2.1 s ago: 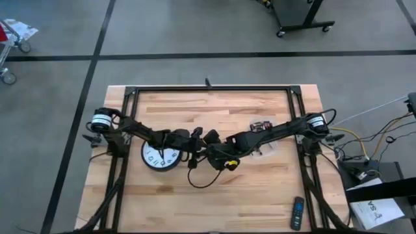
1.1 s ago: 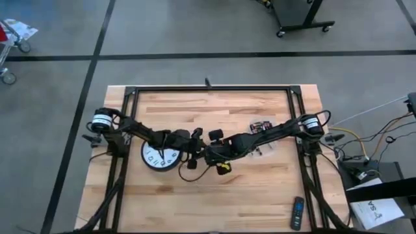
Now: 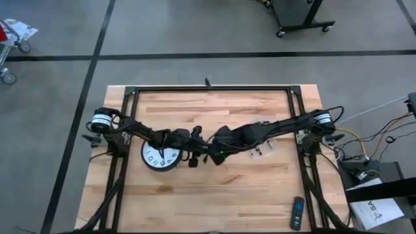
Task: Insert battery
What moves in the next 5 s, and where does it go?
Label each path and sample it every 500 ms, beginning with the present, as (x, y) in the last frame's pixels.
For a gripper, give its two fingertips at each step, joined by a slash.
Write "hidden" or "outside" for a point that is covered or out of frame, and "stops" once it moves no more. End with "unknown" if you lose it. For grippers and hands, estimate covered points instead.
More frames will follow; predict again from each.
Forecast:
round black-rimmed wall clock: (162, 151) (162, 151) (162, 151) (162, 151) (162, 151) (162, 151) (162, 151) (162, 151) (162, 156) (163, 163) (163, 170)
left gripper: (209, 147)/(208, 153) (211, 148)/(209, 155) (212, 146)/(209, 152) (214, 145)/(209, 149) (215, 145)/(208, 149) (212, 141)/(200, 147) (187, 131)/(176, 136) (162, 121)/(152, 124) (160, 127)/(149, 129) (163, 137)/(152, 138) (166, 147)/(155, 148)
right gripper: (213, 147)/(209, 155) (240, 135)/(239, 147) (241, 143)/(240, 154) (240, 149)/(239, 161) (235, 149)/(234, 161) (227, 150)/(227, 162) (207, 155)/(206, 168) (186, 161)/(186, 174) (182, 163)/(182, 175) (182, 165)/(182, 175) (183, 167)/(182, 175)

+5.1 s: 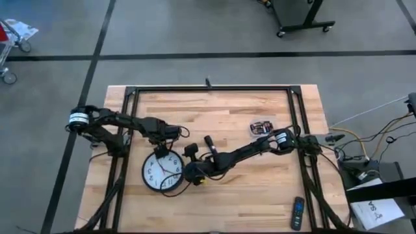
round black-rimmed wall clock: (163, 171) (164, 177) (165, 176) (168, 175) (168, 175) (170, 175) (171, 176) (173, 177) (175, 173) (176, 168) (181, 168)
left gripper: (167, 149)/(156, 150) (160, 150)/(149, 151) (162, 169)/(156, 178) (167, 173)/(160, 186) (167, 172)/(159, 185) (166, 171)/(159, 185) (166, 172)/(159, 186) (165, 171)/(158, 185) (162, 168)/(157, 183) (159, 166)/(155, 181) (164, 170)/(161, 184)
right gripper: (183, 167)/(182, 175) (184, 171)/(183, 177) (185, 171)/(184, 177) (187, 169)/(186, 177) (186, 172)/(185, 182) (184, 172)/(183, 185) (182, 177)/(181, 188) (181, 182)/(183, 190) (182, 180)/(184, 187) (182, 177)/(184, 184) (185, 171)/(187, 177)

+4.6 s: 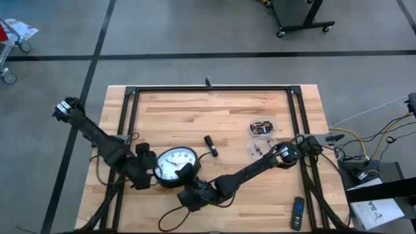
round black-rimmed wall clock: (177, 167) (182, 168) (188, 169) (192, 169) (194, 168) (196, 167) (198, 168) (189, 171) (180, 175) (167, 174) (166, 166)
left gripper: (158, 165)/(155, 181) (165, 171)/(163, 185) (172, 177)/(171, 190) (177, 178)/(178, 190) (179, 173)/(181, 183) (180, 167)/(185, 177) (182, 166)/(187, 174) (177, 180)/(181, 185) (170, 186)/(174, 190) (160, 185)/(164, 189) (160, 177)/(163, 181)
right gripper: (182, 177)/(185, 183) (186, 169)/(188, 175) (191, 161)/(192, 167) (194, 156)/(194, 161) (195, 154)/(196, 160) (196, 153)/(198, 158) (198, 152)/(200, 158) (198, 153)/(203, 161) (200, 157)/(204, 168) (201, 155)/(206, 166) (217, 134)/(221, 142)

